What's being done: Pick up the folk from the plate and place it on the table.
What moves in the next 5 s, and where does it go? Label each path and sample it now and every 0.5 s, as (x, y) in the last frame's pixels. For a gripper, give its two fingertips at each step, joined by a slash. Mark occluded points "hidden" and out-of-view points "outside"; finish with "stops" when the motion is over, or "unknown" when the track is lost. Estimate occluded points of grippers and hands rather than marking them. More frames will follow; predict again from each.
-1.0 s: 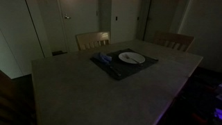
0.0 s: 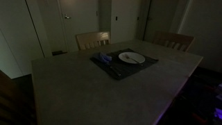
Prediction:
gripper: outside (156, 8)/(150, 5) (148, 21)/(141, 21) (146, 23)/(140, 24) (142, 32)/(134, 35) (141, 45)/(132, 48) (141, 52)/(130, 54) (142, 57)/(130, 59) (142, 61)/(131, 62) (138, 62)/(134, 63) (136, 60)/(134, 60)

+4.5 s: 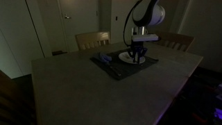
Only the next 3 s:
metal fork: (133, 60) (130, 57) (127, 54) (126, 62) (127, 65) stops
gripper: (138, 62)/(134, 63) (136, 60)/(134, 60) (131, 56)/(129, 57) (131, 64)/(130, 64) (133, 69)/(132, 69) (132, 69)/(131, 70) (129, 66)/(128, 67)

